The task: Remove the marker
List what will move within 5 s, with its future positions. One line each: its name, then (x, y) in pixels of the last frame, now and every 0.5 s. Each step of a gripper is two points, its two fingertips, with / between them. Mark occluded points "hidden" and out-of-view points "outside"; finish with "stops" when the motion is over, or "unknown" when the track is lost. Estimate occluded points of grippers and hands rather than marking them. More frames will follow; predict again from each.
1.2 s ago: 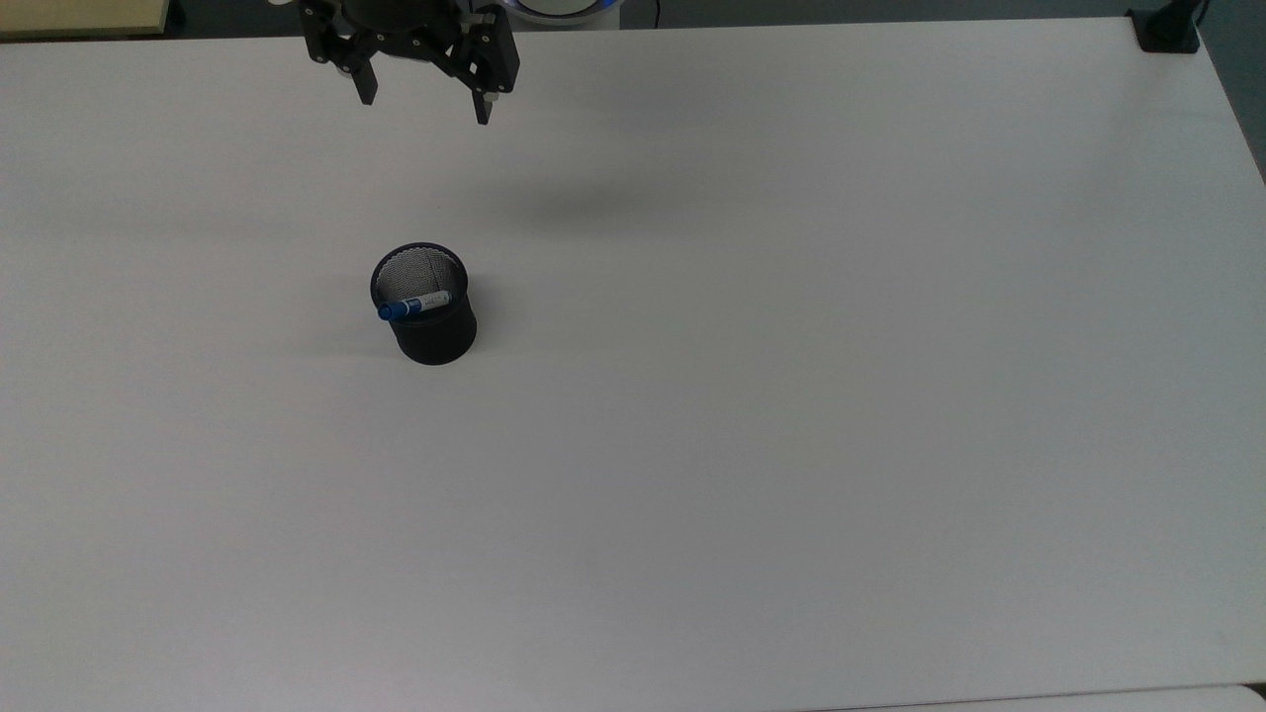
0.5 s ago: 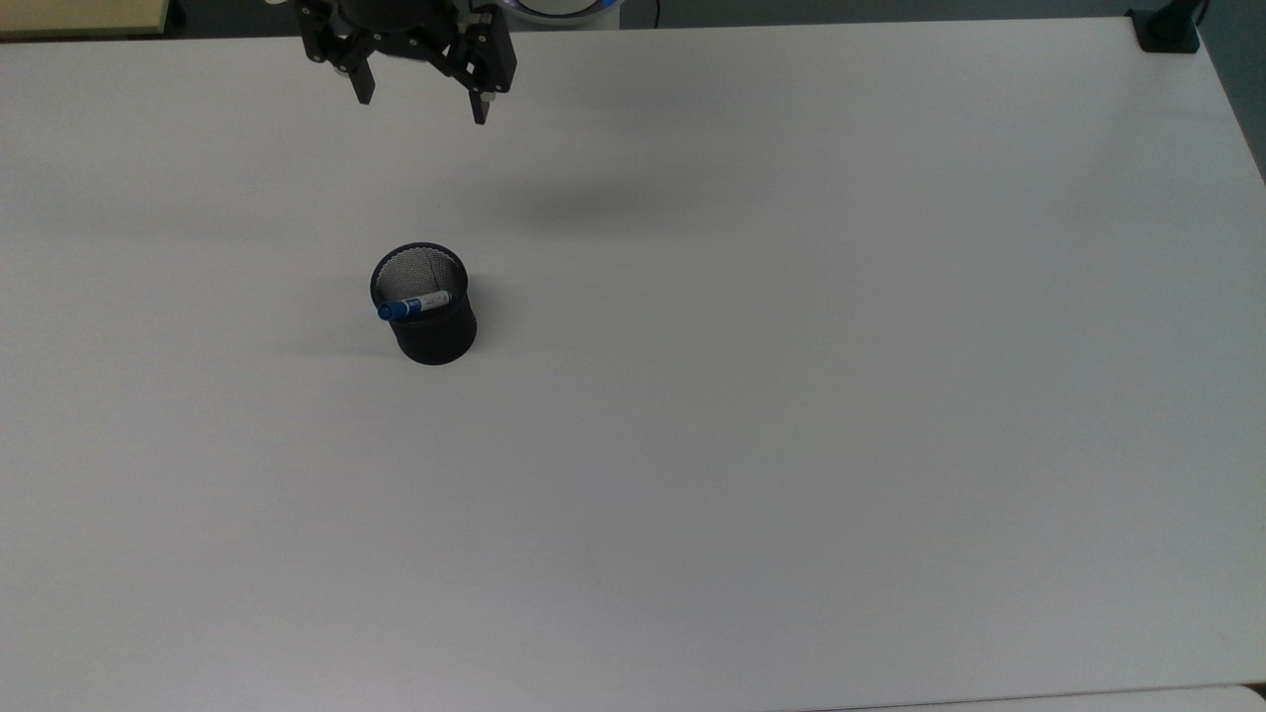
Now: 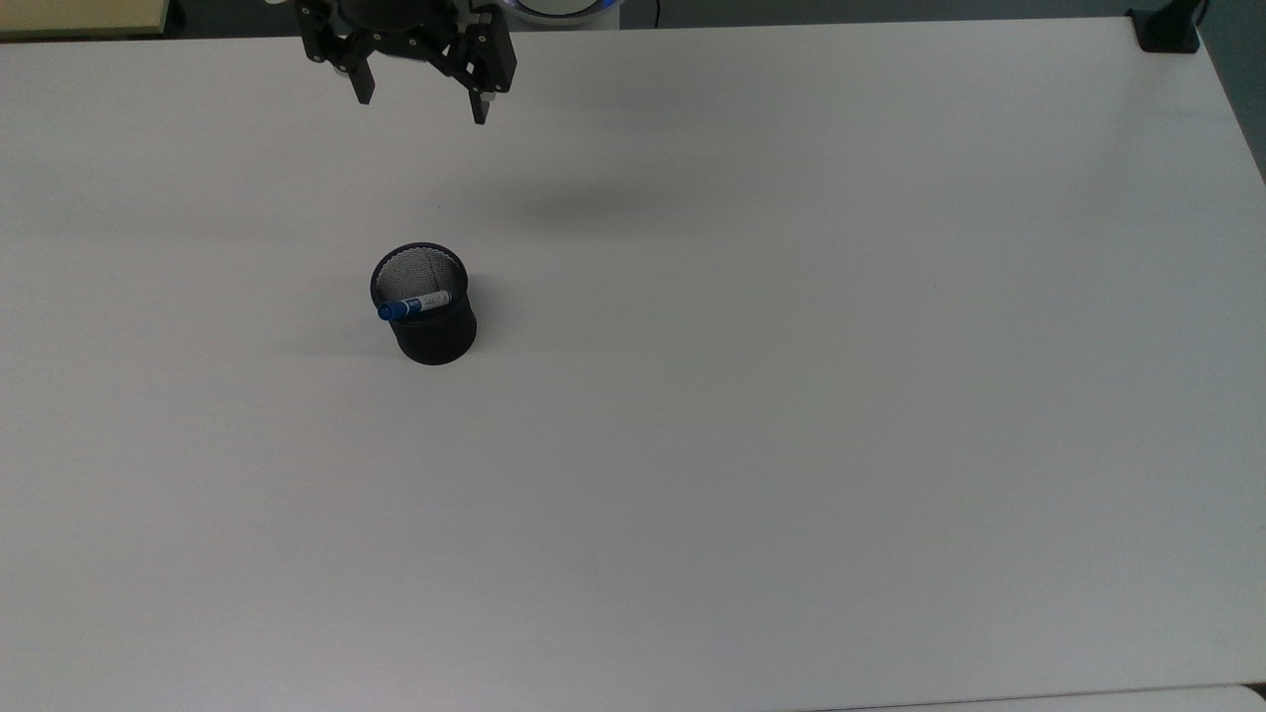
blue and white marker: (415, 307) (415, 307) (415, 307) (415, 307) (415, 307) (413, 306) (401, 285) (489, 205) hidden hidden (613, 251)
gripper: (373, 97)/(477, 115) (359, 115)/(462, 134) (313, 218)/(407, 241) (353, 288)/(418, 302) (370, 310)/(406, 316) (382, 322)/(404, 326) (372, 309)/(391, 312) (447, 202)/(467, 203) (591, 231)/(608, 229) (610, 254)/(629, 252) (589, 265)/(647, 258)

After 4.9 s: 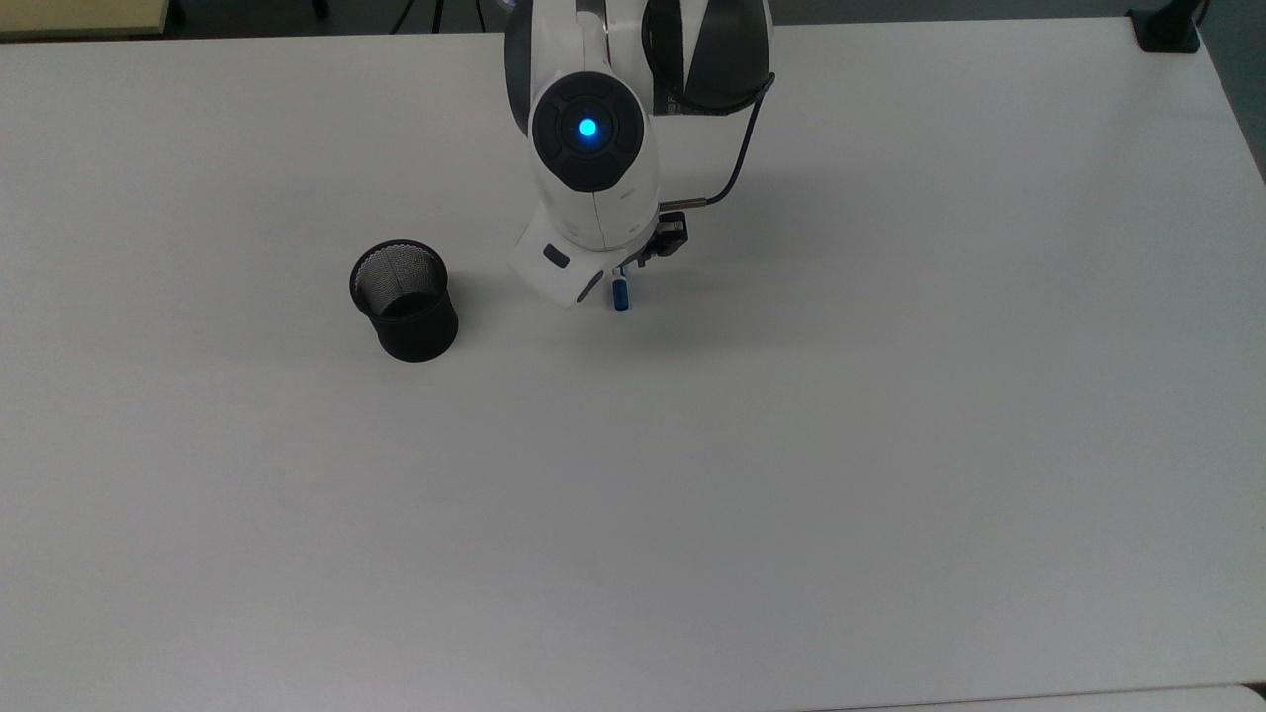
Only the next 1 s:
gripper: (599, 264)/(639, 259) (533, 226)/(630, 223) (472, 140)/(576, 154)

